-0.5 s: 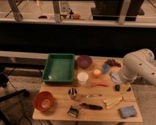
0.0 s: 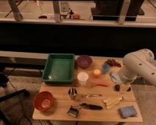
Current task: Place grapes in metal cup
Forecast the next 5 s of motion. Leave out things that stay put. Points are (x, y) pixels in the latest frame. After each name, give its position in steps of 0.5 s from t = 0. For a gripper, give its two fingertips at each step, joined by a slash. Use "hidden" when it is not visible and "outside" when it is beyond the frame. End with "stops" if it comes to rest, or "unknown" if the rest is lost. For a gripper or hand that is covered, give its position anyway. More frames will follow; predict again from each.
robot's right gripper: (122, 91)/(117, 73) (122, 91)/(117, 73) (122, 91)/(117, 73) (122, 91)/(117, 73) (121, 89)/(117, 72) (120, 87)/(117, 70) (119, 84)/(116, 68) (118, 82)/(115, 66) (117, 79)/(115, 64) (117, 77)/(115, 62) (116, 75)/(116, 61)

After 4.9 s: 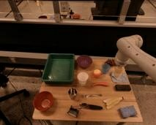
robot's right gripper: (116, 75)/(115, 61) (116, 74)/(116, 60) (116, 73)/(117, 59) (116, 72)/(117, 59) (115, 72)/(118, 59) (115, 71)/(118, 59) (116, 71)/(119, 59) (116, 71)/(120, 59) (116, 71)/(120, 60) (116, 73)/(120, 62) (116, 73)/(121, 62)

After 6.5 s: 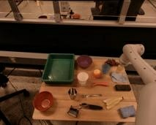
robot's right gripper: (117, 71)/(120, 59) (117, 71)/(118, 58) (116, 69)/(117, 56) (116, 68)/(115, 55) (115, 68)/(113, 55) (114, 68)/(112, 55) (115, 70)/(114, 57) (116, 70)/(115, 57) (114, 67)/(112, 54) (114, 67)/(112, 54) (114, 66)/(112, 53)

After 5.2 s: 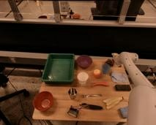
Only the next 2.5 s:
bunch of dark red grapes: (112, 63) (112, 63) (111, 62) (111, 62) (113, 61) (115, 60)
robot's right gripper: (113, 65)/(112, 54) (112, 66)/(110, 58) (111, 62)/(111, 61) (113, 61)/(112, 60) (116, 59)/(116, 58) (118, 58)/(118, 57)

